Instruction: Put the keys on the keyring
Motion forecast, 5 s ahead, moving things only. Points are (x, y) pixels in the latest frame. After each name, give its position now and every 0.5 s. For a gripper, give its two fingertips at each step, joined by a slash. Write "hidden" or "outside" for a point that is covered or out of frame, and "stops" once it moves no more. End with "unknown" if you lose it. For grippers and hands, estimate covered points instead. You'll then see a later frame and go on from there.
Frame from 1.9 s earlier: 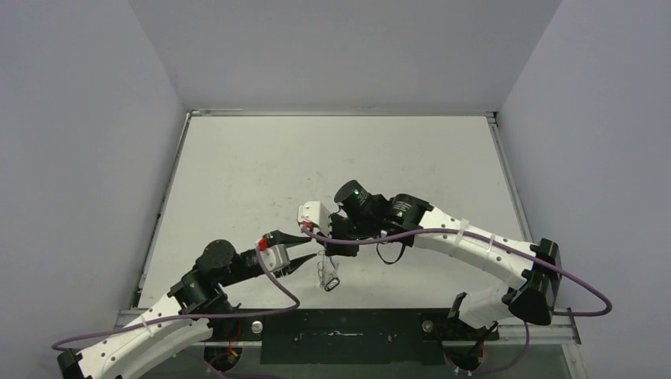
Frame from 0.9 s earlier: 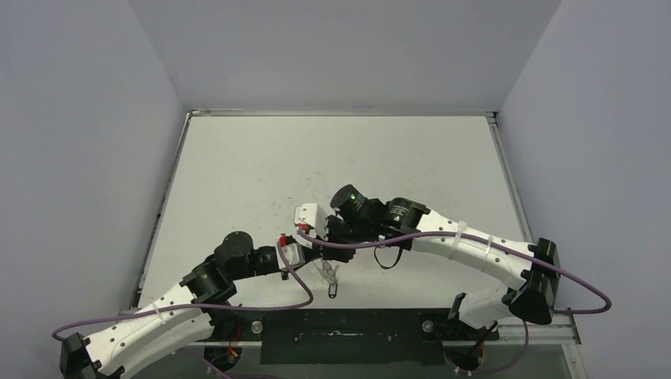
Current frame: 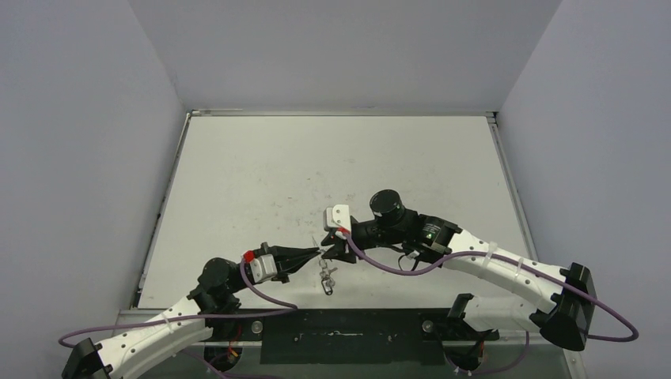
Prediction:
key with blue tag: hidden hidden (330, 262) (330, 263) hidden (326, 260) (326, 258) (325, 260) (323, 264) (324, 262) (325, 245)
robot's right gripper: (321, 255)/(321, 244) (321, 253)/(320, 250) (324, 256)/(324, 253) (324, 260)/(324, 257) (324, 260)/(324, 256) (333, 255)/(333, 232) (327, 258)/(326, 247) (324, 255)/(323, 248) (326, 254)/(326, 251) (329, 261)/(328, 240) (338, 253)/(347, 221)

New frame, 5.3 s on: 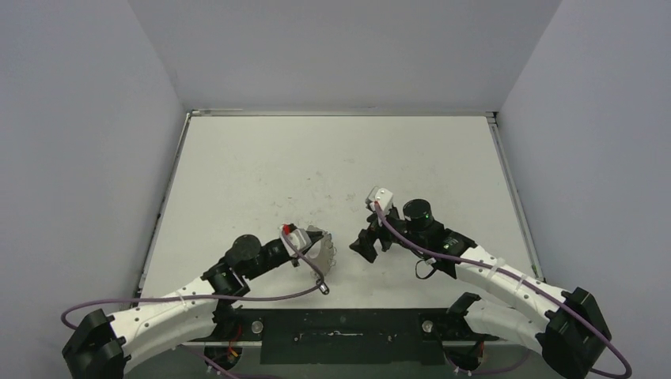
large metal keyring plate: (321, 252) (315, 223) (309, 222) stops
key with black tag: (323, 287) (317, 261) (317, 254) stops
key with blue tag: (326, 233) hidden (302, 193) stops
robot's left gripper: (321, 232)/(323, 234) (311, 191)/(314, 194) (240, 176)/(273, 181) (212, 219)/(244, 217) (214, 205)/(245, 204) (214, 201)/(245, 200) stops
robot's right gripper: (350, 245)/(367, 218) (397, 210)/(429, 199) (434, 209)/(468, 211) (438, 203)/(470, 209) (434, 187)/(466, 192) stops

